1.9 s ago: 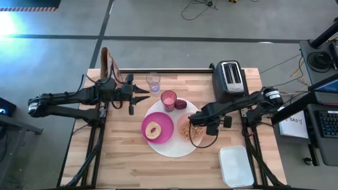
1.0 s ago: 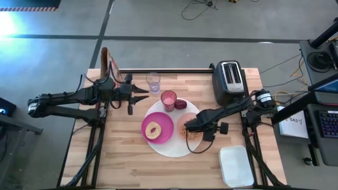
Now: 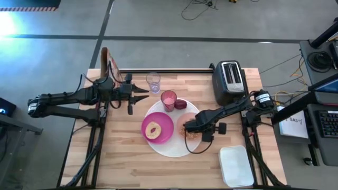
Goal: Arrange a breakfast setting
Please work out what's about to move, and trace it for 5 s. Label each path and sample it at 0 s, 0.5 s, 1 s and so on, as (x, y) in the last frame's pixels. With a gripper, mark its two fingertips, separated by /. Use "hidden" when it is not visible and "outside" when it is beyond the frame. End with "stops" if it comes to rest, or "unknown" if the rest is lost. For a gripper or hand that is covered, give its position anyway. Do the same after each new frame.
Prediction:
robot's left gripper: (149, 92)/(149, 95) (149, 92)/(149, 95) (149, 92)/(149, 95) (148, 92)/(149, 95) (142, 92)/(142, 95) stops
robot's right gripper: (208, 130)/(207, 130) (205, 130)/(204, 130) (204, 129)/(203, 128) (204, 125)/(202, 125) (204, 121)/(203, 120) (207, 112)/(206, 111) (201, 111)/(201, 109) (201, 112)/(201, 110) (204, 115)/(203, 114) stops

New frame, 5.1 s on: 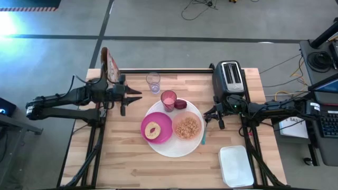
robot's left gripper: (142, 93)/(143, 96) (142, 95)/(142, 98) (142, 96)/(142, 99) (142, 96)/(142, 99) (142, 96)/(142, 99) (142, 96)/(142, 99) (143, 96)/(143, 99) (142, 96)/(143, 99) (136, 97)/(137, 99) stops
robot's right gripper: (204, 114)/(204, 113) (210, 109)/(210, 107) (224, 104)/(224, 103) (228, 104)/(228, 103) (225, 105)/(225, 103) stops

